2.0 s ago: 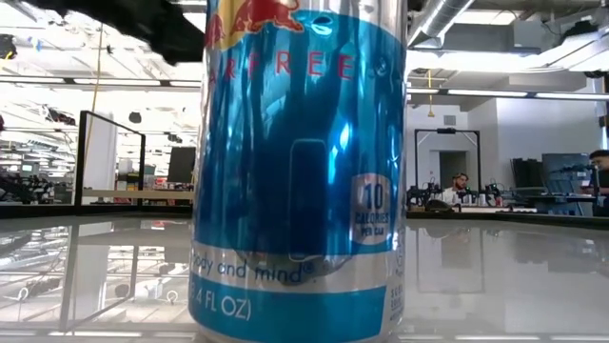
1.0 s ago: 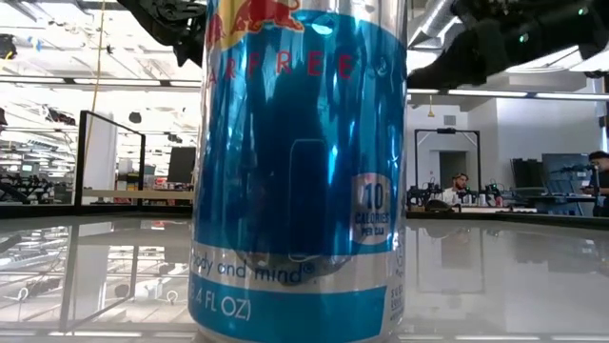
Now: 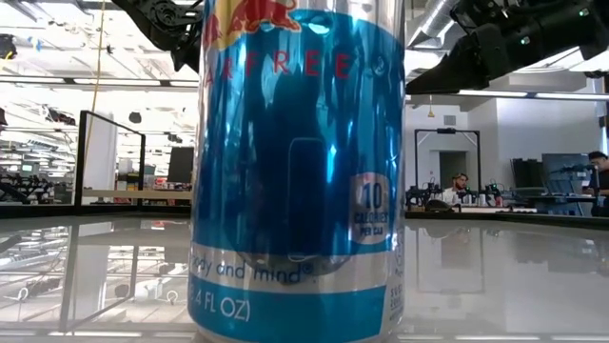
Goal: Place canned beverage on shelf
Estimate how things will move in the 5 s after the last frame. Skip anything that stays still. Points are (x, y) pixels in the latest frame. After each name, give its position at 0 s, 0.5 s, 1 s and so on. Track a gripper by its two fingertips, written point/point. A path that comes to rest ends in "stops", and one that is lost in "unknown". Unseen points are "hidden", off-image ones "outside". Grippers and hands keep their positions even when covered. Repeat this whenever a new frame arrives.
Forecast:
blue and silver Red Bull can: hidden hidden hidden hidden hidden (207, 146) hidden (207, 160) stops
robot's left gripper: (280, 130)/(287, 124) (280, 130)/(288, 124) (279, 130)/(286, 125) (253, 122)/(261, 118) (222, 103)/(231, 101) (201, 121)/(211, 120) (205, 129)/(216, 127) (203, 135)/(213, 134) stops

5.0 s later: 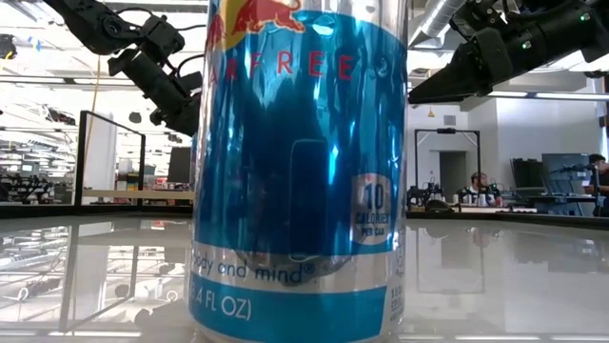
robot's left gripper: (202, 137)/(212, 135) (202, 137)/(212, 135) (202, 136)/(213, 135) (206, 140)/(216, 139) (203, 139)/(213, 138) (198, 140)/(211, 140) (195, 125)/(209, 124) (204, 86)/(209, 69) (197, 35)/(174, 1) (181, 12)/outside (183, 31)/outside
robot's right gripper: (408, 94)/(407, 99) (408, 94)/(407, 99) (408, 94)/(407, 99) (408, 94)/(407, 99) (408, 94)/(407, 99) (408, 94)/(407, 99) (408, 94)/(407, 99) (402, 84)/(401, 92) (390, 70)/(389, 98) outside/(470, 44) (604, 42)/(595, 60)

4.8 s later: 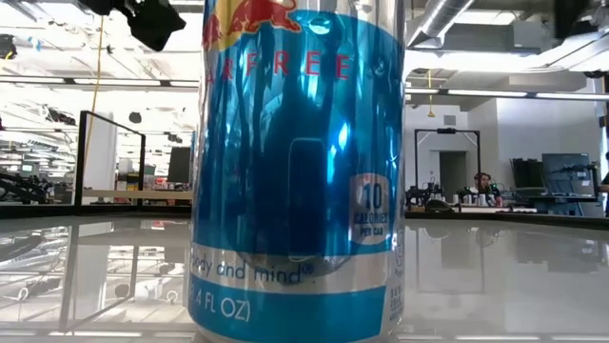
silver Diet Coke can: hidden hidden hidden hidden hidden hidden (443, 202) (417, 203) (408, 204) (401, 203) (388, 202)
robot's left gripper: (183, 23)/outside (185, 29)/outside (186, 28)/outside (185, 30)/outside (185, 29)/outside (187, 26)/outside (187, 27)/outside (181, 38)/(141, 3) stops
robot's right gripper: (587, 9)/(566, 37) outside outside outside outside (587, 112)/(585, 130) (427, 119)/(430, 133) (402, 146)/(407, 154) (398, 218)/(409, 211) (395, 224)/(406, 215) (375, 245)/(386, 239)

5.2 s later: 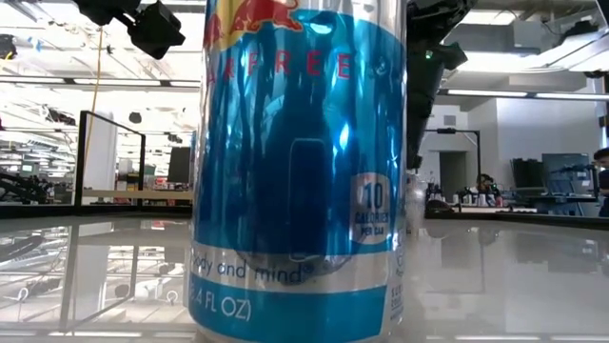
robot's left gripper: (181, 38)/(141, 3) (218, 44)/(208, 18) (221, 67)/(227, 33) (241, 92)/(249, 57) (259, 104)/(267, 69) (261, 115)/(271, 81) (276, 133)/(289, 102) (278, 140)/(291, 109) (279, 139)/(291, 108) (275, 145)/(290, 112) (275, 144)/(289, 110)
robot's right gripper: (356, 229)/(364, 220) (242, 84)/(266, 91) (258, 104)/(277, 97) (269, 124)/(285, 111) (279, 138)/(293, 123) (285, 144)/(295, 126) (296, 155)/(305, 135) (299, 157)/(304, 136) (299, 157)/(305, 136) (282, 137)/(293, 120) (279, 134)/(291, 118)

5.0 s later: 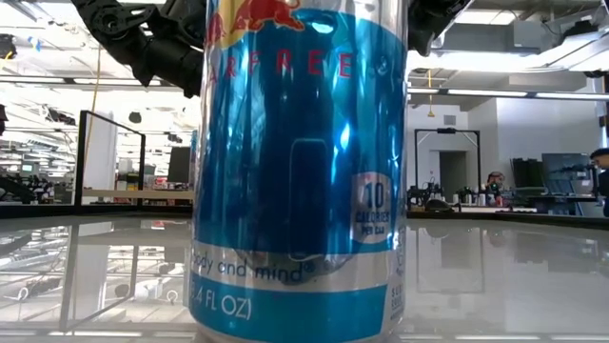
silver Diet Coke can: hidden hidden hidden hidden (208, 89) (161, 127) (152, 153) (157, 154) stops
robot's left gripper: (275, 144)/(289, 110) (277, 132)/(288, 96) (277, 132)/(289, 97) (270, 140)/(281, 111) (205, 98)/(211, 84) (168, 115)/(152, 112) (161, 144)/(145, 140) (167, 141)/(149, 136) (165, 141)/(147, 138) (154, 137)/(136, 137) (140, 116)/(125, 119)
robot's right gripper: (279, 134)/(291, 118) (281, 144)/(290, 128) (281, 146)/(290, 130) (283, 149)/(292, 130) (315, 136)/(321, 123) (310, 136)/(317, 122) (310, 137)/(317, 125) stops

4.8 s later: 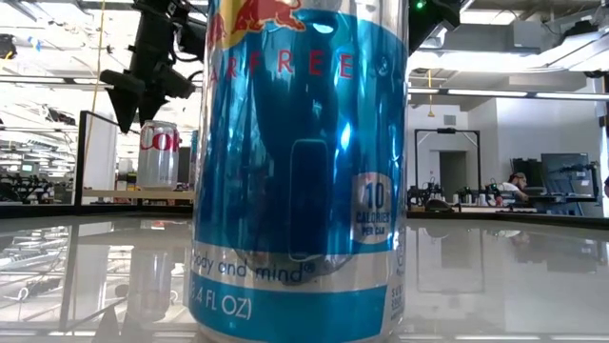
robot's left gripper: (144, 129)/(125, 131) (139, 98)/(132, 93) (164, 113)/(164, 112) (168, 132)/(168, 132) (159, 135)/(159, 135) (160, 138)/(160, 138) (161, 145)/(161, 145) (154, 144)/(154, 144) (153, 144)/(153, 144) (152, 144)/(152, 144) (157, 121)/(157, 121)

